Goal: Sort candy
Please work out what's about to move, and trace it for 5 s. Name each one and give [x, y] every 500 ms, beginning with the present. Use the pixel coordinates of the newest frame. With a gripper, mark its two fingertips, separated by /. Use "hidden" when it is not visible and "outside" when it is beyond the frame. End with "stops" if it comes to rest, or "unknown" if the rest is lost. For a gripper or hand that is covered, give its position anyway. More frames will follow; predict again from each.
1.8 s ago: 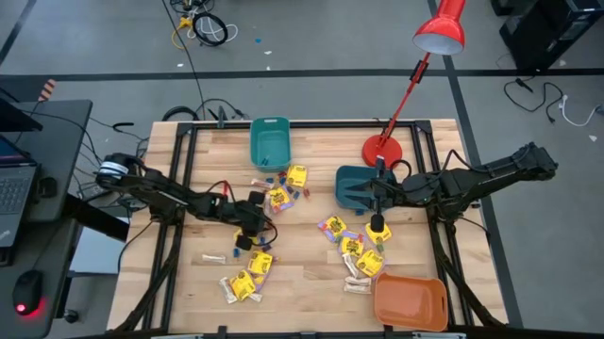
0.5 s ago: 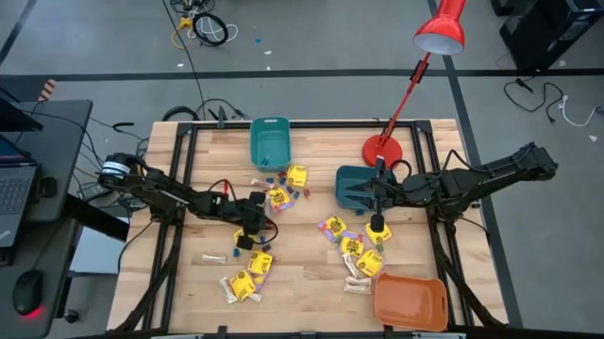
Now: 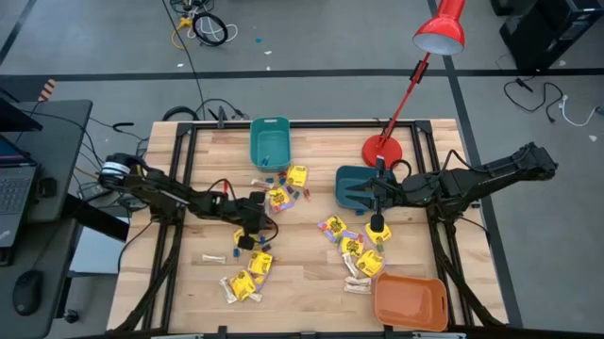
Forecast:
red wrapped candy: [263, 232] [275, 220] hidden hidden hidden hidden hidden hidden hidden hidden hidden
robot's left gripper: [271, 225]/[271, 228] [274, 217]/[273, 220] [267, 188]/[267, 191] [262, 153]/[263, 156] [259, 146]/[260, 148] stops

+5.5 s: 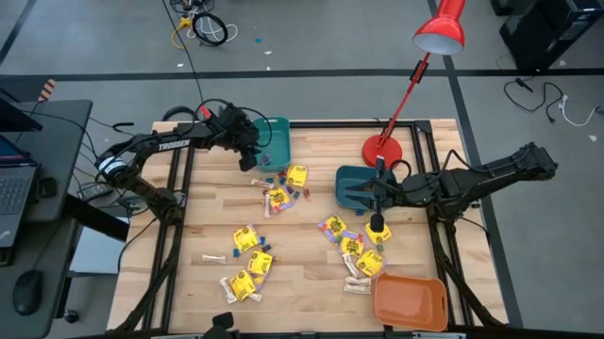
robot's left gripper: [258, 145]/[260, 152] [263, 138]/[265, 146] [268, 166]/[266, 174] [248, 193]/[245, 202] [232, 217]/[230, 226] [224, 244]/[225, 252] [233, 247]/[238, 252] [233, 251]/[240, 255] [231, 251]/[235, 254] [230, 253]/[232, 255] [225, 240]/[226, 241]
robot's right gripper: [345, 197]/[346, 191] [345, 194]/[346, 188] [344, 184]/[345, 179] [342, 184]/[343, 179] [333, 182]/[334, 176] [317, 187]/[318, 181] stops

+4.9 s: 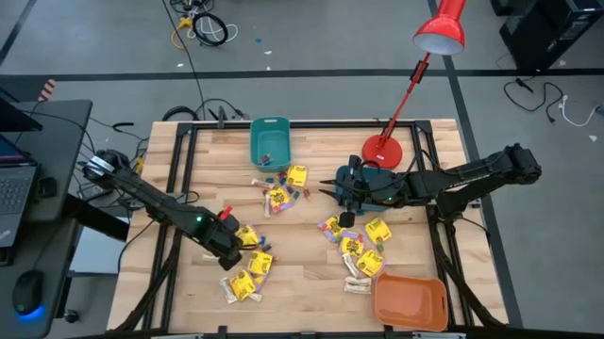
robot's left gripper: [223, 246]/[224, 247] [233, 213]/[234, 215] [259, 177]/[259, 179] [269, 144]/[270, 146] [266, 133]/[267, 135] [264, 139]/[265, 140] [262, 136]/[264, 139] [261, 135]/[265, 140] [263, 125]/[267, 131] [257, 152]/[259, 160] [239, 213]/[240, 221]

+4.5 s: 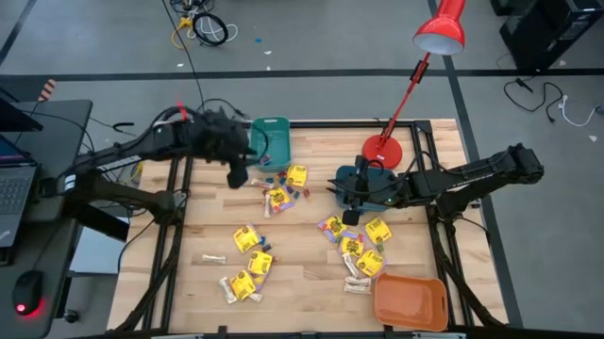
robot's left gripper: [256, 156]/[258, 163] [238, 216]/[238, 223] [229, 240]/[230, 247] [252, 237]/[253, 244] [261, 236]/[262, 244] [255, 237]/[256, 245] [248, 228]/[250, 236] [258, 234]/[260, 242] [261, 233]/[263, 240] stops

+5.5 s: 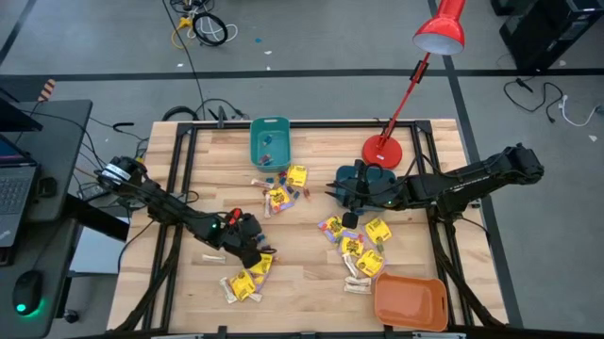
blue wrapped candy: [261, 238] [261, 232] [262, 225] [262, 221] hidden hidden hidden [266, 150] stops
robot's left gripper: [257, 234]/[259, 240] [259, 237]/[259, 238] [261, 232]/[261, 233] [260, 204]/[260, 204] [258, 155]/[258, 155] [262, 144]/[262, 144] [263, 146]/[263, 146] [262, 146]/[264, 148] [269, 158]/[271, 161] [263, 206]/[263, 210] [256, 241]/[255, 246]

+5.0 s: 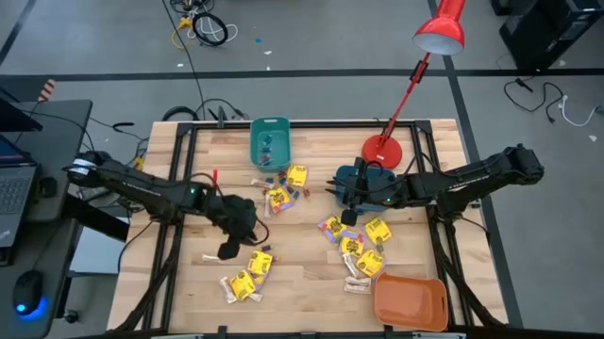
purple wrapped candy: [266, 248] [266, 248] [267, 246] [267, 244] [269, 242] [272, 241] [276, 242] [270, 218] [261, 171] [263, 141] [267, 128]
robot's left gripper: [256, 241]/[255, 246] [260, 247]/[259, 252] [265, 247]/[265, 252] [267, 240]/[267, 245] [267, 241]/[267, 244] [267, 242]/[267, 242] [272, 243]/[272, 243] [265, 219]/[265, 219] [258, 174]/[258, 174] [257, 143]/[257, 143] [268, 128]/[268, 128]

